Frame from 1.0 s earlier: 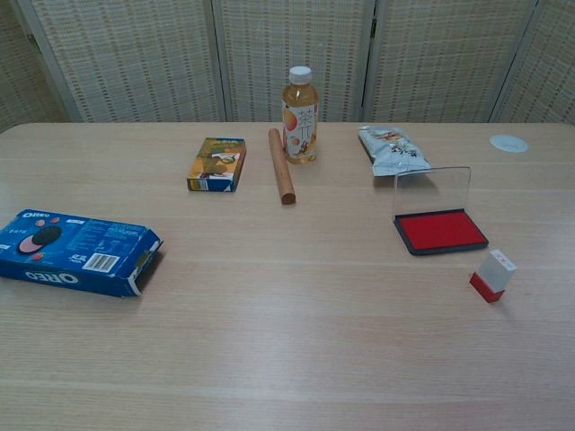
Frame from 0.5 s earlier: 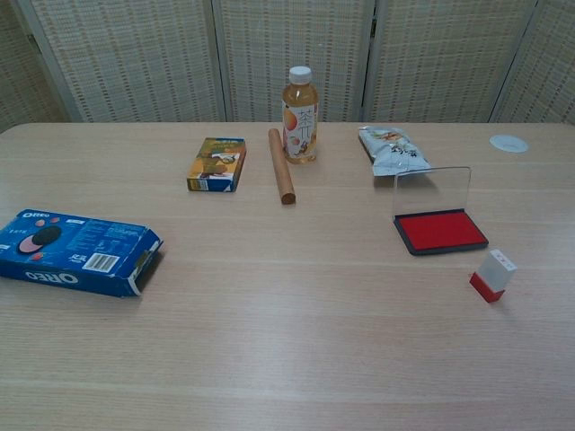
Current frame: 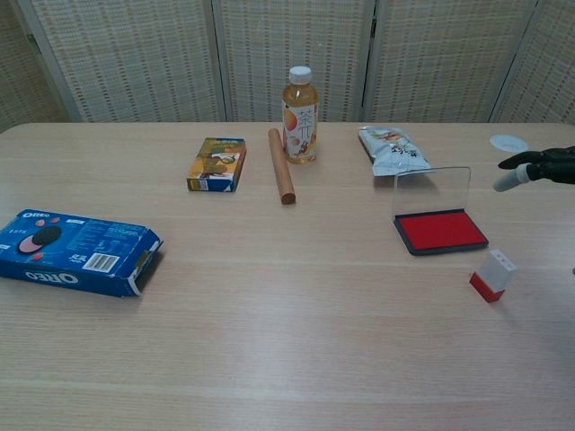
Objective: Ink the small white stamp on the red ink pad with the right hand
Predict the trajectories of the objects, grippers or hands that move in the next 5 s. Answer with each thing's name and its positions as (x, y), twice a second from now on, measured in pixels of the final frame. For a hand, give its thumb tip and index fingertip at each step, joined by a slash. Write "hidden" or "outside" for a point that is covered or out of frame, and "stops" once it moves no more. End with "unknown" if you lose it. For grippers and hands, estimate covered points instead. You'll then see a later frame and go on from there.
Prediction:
small white stamp with red base: (492, 276) (492, 276) (492, 276) (492, 276) (492, 276) (495, 274) (481, 224) (468, 211) (450, 217) stops
right robot hand: (573, 271)/(496, 188) (547, 265)/(475, 204) (534, 277)/(477, 231) (523, 283)/(477, 247) (515, 283)/(478, 253) (511, 279)/(489, 256) (496, 230)/(474, 208) (478, 214)/(463, 195) (460, 217)/(445, 200) (458, 222)/(443, 205) (459, 223)/(444, 206)

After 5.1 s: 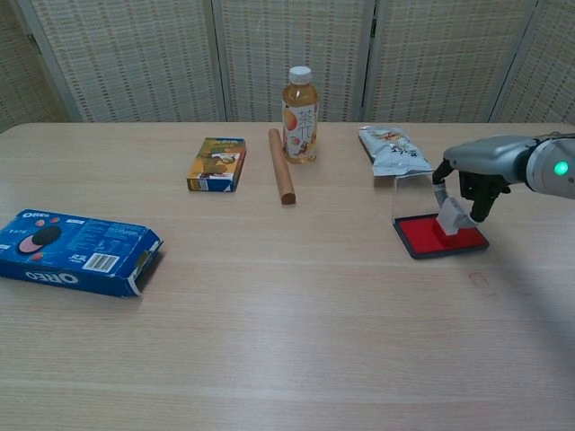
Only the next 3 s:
small white stamp with red base: (449, 222) (457, 224) (468, 258) (470, 271) stops
right robot hand: (459, 223)/(444, 206) (469, 227)/(451, 207) (481, 261)/(460, 240) (483, 276)/(460, 253) (491, 277)/(439, 233) (517, 274)/(439, 198) outside

